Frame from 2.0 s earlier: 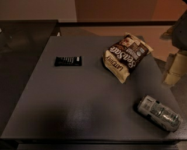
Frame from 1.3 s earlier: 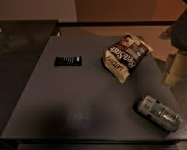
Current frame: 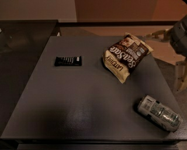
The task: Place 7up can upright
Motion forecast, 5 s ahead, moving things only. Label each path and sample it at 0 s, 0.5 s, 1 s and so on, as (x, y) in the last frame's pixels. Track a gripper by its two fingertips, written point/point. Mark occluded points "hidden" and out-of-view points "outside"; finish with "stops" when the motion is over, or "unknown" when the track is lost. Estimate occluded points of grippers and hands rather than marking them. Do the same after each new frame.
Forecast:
robot gripper with beige fingers: (144, 37)/(176, 93) (141, 43)/(184, 97) (139, 48)/(186, 100) (138, 52)/(186, 102) (137, 61)/(186, 103) (136, 71)/(186, 103) (135, 81)/(186, 104) (139, 103)/(186, 105) (145, 122)/(186, 105) (150, 134)/(186, 107) (150, 139)/(186, 107)

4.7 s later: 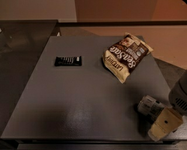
silver and green 7up can: (160, 113) (160, 113) (160, 113) (160, 113) (156, 115) (154, 116) (152, 115) (147, 114) (136, 109) (127, 104) (122, 98)
robot gripper with beige fingers: (152, 138)/(186, 107) (149, 139)/(186, 106) (146, 140)/(185, 106) (143, 140)/(183, 105) (144, 134)/(172, 108) (147, 127)/(162, 111) (145, 126)/(161, 111) (139, 124)/(157, 111) (126, 117)/(147, 109) (115, 109)/(138, 106) (109, 100)/(132, 103)

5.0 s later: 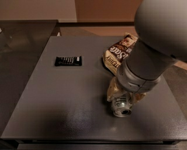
silver and green 7up can: (122, 98) (119, 95) (115, 93) (110, 92) (107, 91) (107, 89) (108, 86) (110, 82) (113, 76) (113, 74) (110, 74)
robot gripper with beige fingers: (109, 100)/(132, 103) (106, 94)/(128, 103) (102, 89)/(123, 103) (98, 84)/(116, 103) (96, 82)/(112, 103) (96, 79)/(112, 101) (98, 75)/(112, 98) (101, 71)/(113, 94) (104, 66)/(115, 89) (105, 62)/(115, 87) (103, 62)/(112, 88)

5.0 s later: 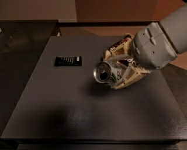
silver and green 7up can: (110, 74) (107, 75) (104, 76) (102, 78) (98, 83) (96, 88) (96, 92) (94, 93) (90, 92) (86, 93) (83, 94)
robot gripper with beige fingers: (103, 62)/(112, 88) (101, 62)/(109, 89) (98, 63)/(105, 91) (97, 65)/(103, 92) (94, 70)/(99, 96) (93, 75)/(97, 101) (94, 78)/(95, 103) (93, 79)/(92, 104) (90, 79)/(87, 103) (86, 80)/(82, 103) (83, 81)/(79, 104)

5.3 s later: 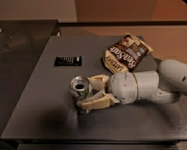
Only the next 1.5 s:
robot gripper with beige fingers: (82, 81)/(77, 105) (81, 83)/(76, 105) (80, 84)/(75, 105) (84, 77)/(80, 122)

